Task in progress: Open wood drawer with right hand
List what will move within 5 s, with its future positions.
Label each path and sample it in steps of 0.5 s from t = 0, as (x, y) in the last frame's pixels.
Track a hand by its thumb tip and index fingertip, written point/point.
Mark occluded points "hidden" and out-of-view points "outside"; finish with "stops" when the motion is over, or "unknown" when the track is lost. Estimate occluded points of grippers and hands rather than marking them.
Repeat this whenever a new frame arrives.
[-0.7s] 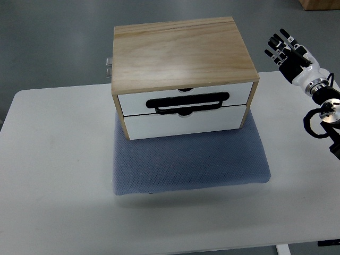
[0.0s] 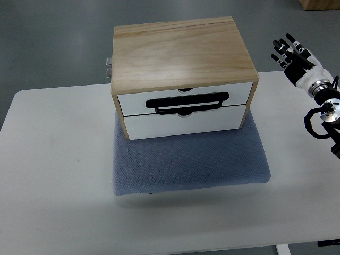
black and white robot hand: (275, 42)/(287, 35) (286, 43)/(298, 32) (298, 45)/(310, 27) (315, 40)/(318, 10) (306, 47)/(298, 2) (269, 89)/(240, 39) (236, 127)/(192, 80) (222, 139)/(179, 100) (220, 136)/(179, 99) (220, 135)/(181, 100) (221, 139)/(182, 104)

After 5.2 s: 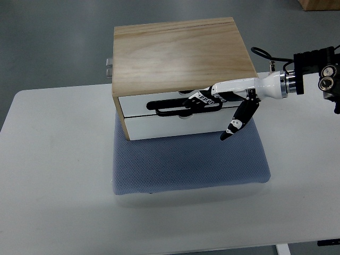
white wooden drawer with black handle: (186, 101) (187, 103) (187, 105) (188, 110) (188, 112) stops
black and white robot hand: (222, 139)/(183, 105) (224, 142)/(184, 108) (225, 146)/(183, 112) (231, 157)/(185, 123) (235, 158)/(187, 122) (242, 130)/(195, 88) outside (322, 1)/(326, 0) (315, 15)/(320, 14) (297, 36)/(302, 34) (274, 54)/(278, 53)

